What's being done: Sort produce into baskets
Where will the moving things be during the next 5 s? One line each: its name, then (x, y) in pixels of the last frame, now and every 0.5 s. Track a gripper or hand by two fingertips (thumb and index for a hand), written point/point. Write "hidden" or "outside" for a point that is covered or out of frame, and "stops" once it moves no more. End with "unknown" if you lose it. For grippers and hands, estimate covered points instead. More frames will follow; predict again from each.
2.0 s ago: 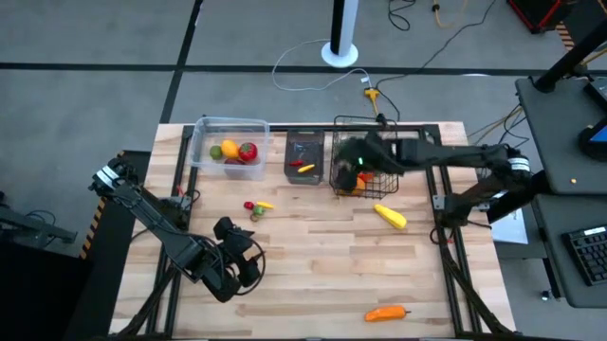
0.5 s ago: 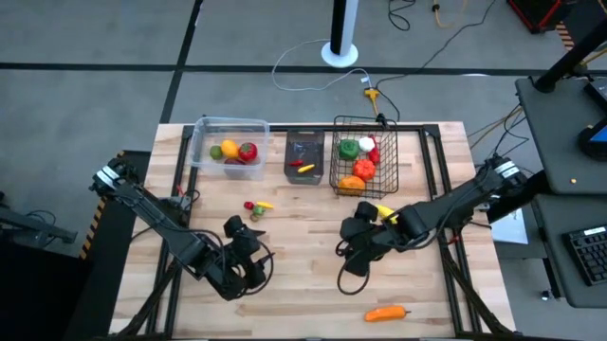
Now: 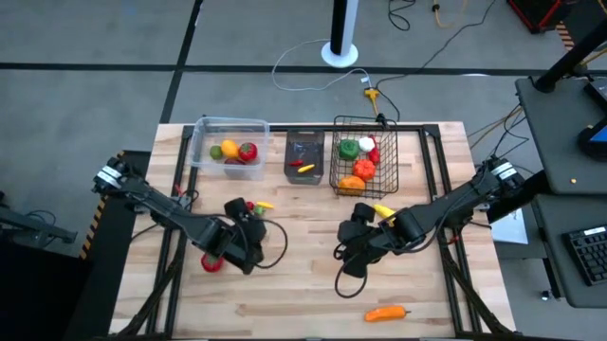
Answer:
small green cucumber: (258, 210) (258, 210) hidden hidden hidden hidden hidden (284, 233) (288, 246) (293, 251) (292, 248)
robot's left gripper: (258, 216)/(264, 234) (260, 215)/(262, 232) (259, 205)/(261, 221) (259, 204)/(261, 219) (260, 206)/(263, 218) (261, 210)/(262, 215) (272, 216)/(273, 222) (289, 231)/(290, 237) (289, 243)/(289, 249) (295, 247)/(295, 254) (295, 245)/(295, 253)
robot's right gripper: (337, 250)/(341, 231) (336, 253)/(340, 232) (336, 253)/(340, 232) (337, 253)/(340, 232) (336, 253)/(340, 233) (336, 253)/(340, 233) (333, 250)/(337, 229) (300, 260)/(304, 239) (287, 264)/(291, 243) (287, 258)/(291, 239) (288, 254)/(291, 242)

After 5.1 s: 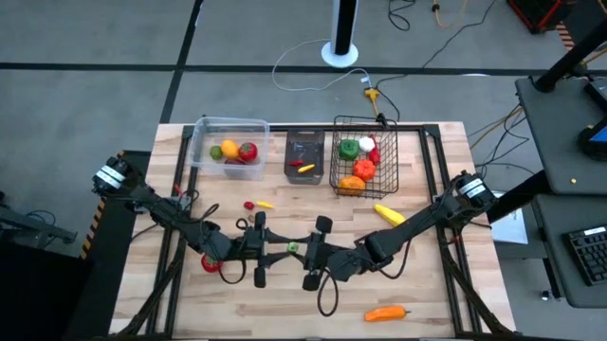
small green cucumber: (292, 247) (305, 244) (307, 189) hidden hidden hidden (303, 170) stops
robot's left gripper: (294, 242)/(295, 251) (285, 234)/(286, 252) (264, 232)/(269, 246) (261, 236)/(266, 251) (261, 236)/(265, 250) (262, 236)/(267, 250) (273, 241)/(276, 256) (280, 243)/(282, 261) (276, 240)/(278, 259) stops
robot's right gripper: (289, 252)/(291, 243) (301, 246)/(302, 239) (304, 190)/(307, 186) (307, 159)/(310, 155) (306, 157)/(312, 151) (306, 173)/(312, 164) (336, 227)/(339, 216) (370, 241)/(375, 230) (389, 238)/(399, 224) (394, 231)/(404, 220) (392, 231)/(401, 220)

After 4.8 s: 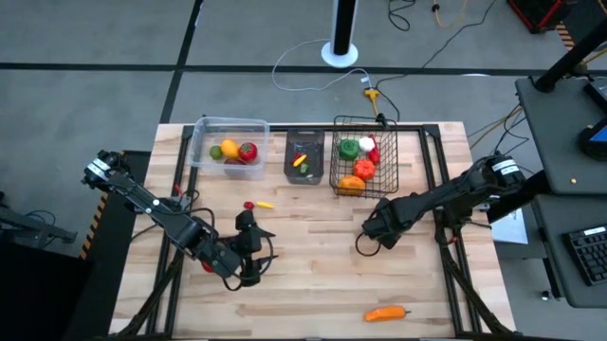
large yellow corn cob: hidden hidden hidden (348, 210) (341, 170) hidden hidden hidden (379, 167) stops
robot's left gripper: (276, 237)/(278, 255) (276, 236)/(278, 255) (276, 236)/(278, 255) (278, 239)/(280, 257) (277, 239)/(280, 257) (276, 240)/(279, 258) (273, 244)/(276, 262) (271, 247)/(273, 265) (270, 248)/(273, 266) stops
robot's right gripper: (396, 229)/(406, 217) (388, 229)/(396, 219) (385, 233)/(390, 227) (350, 231)/(355, 223) (345, 179)/(352, 173) (368, 164)/(377, 159) (377, 166)/(384, 161) (377, 167)/(386, 160) (375, 168)/(386, 160) (364, 184)/(373, 174) (346, 214)/(353, 202)

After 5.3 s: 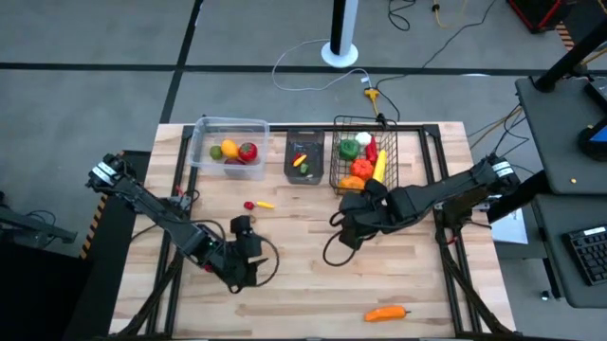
robot's left gripper: (265, 242)/(267, 259) (266, 218)/(267, 235) (267, 216)/(267, 231) (267, 205)/(266, 218) (268, 203)/(266, 215) (269, 204)/(267, 215) (269, 206)/(268, 214) (269, 213)/(269, 214) (266, 213)/(267, 213) (264, 208)/(265, 209) (275, 214)/(276, 215)

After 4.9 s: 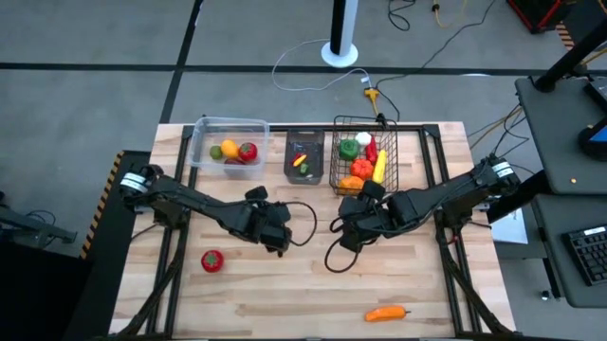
robot's left gripper: (277, 211)/(278, 212) (271, 218)/(271, 227) (270, 214)/(271, 224) (269, 218)/(270, 221) (274, 220)/(275, 221) (295, 237)/(295, 238) (304, 253)/(304, 254) (305, 253)/(305, 254) stops
robot's right gripper: (343, 220)/(349, 207) (344, 225)/(349, 212) (342, 226)/(348, 213) (342, 226)/(348, 213) (342, 231)/(347, 217) (315, 250)/(317, 235) (315, 262)/(313, 245) (309, 264)/(308, 247) (307, 258)/(306, 241) (307, 256)/(306, 243) (306, 250)/(306, 248)

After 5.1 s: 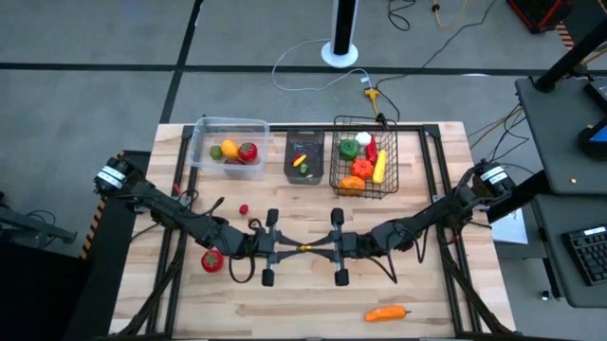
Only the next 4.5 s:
hand on the left: outside outside outside outside (487, 25)/(489, 32) (368, 43)/(371, 50) (262, 49)/(266, 55) (166, 51)/(172, 57) outside outside
robot's left gripper: (306, 247)/(306, 249) (296, 242)/(296, 255) (265, 236)/(268, 248) (260, 234)/(264, 246) (259, 234)/(263, 246) (254, 248)/(258, 259) (224, 254)/(231, 265) (204, 253)/(213, 264) (201, 254)/(214, 269) (206, 258)/(217, 275)
robot's right gripper: (306, 249)/(306, 249) (306, 232)/(306, 232) (306, 170)/(306, 170) (311, 150)/(311, 150) (308, 154)/(312, 150) (306, 160)/(310, 153) (301, 172)/(305, 164) (300, 179)/(304, 171) stops

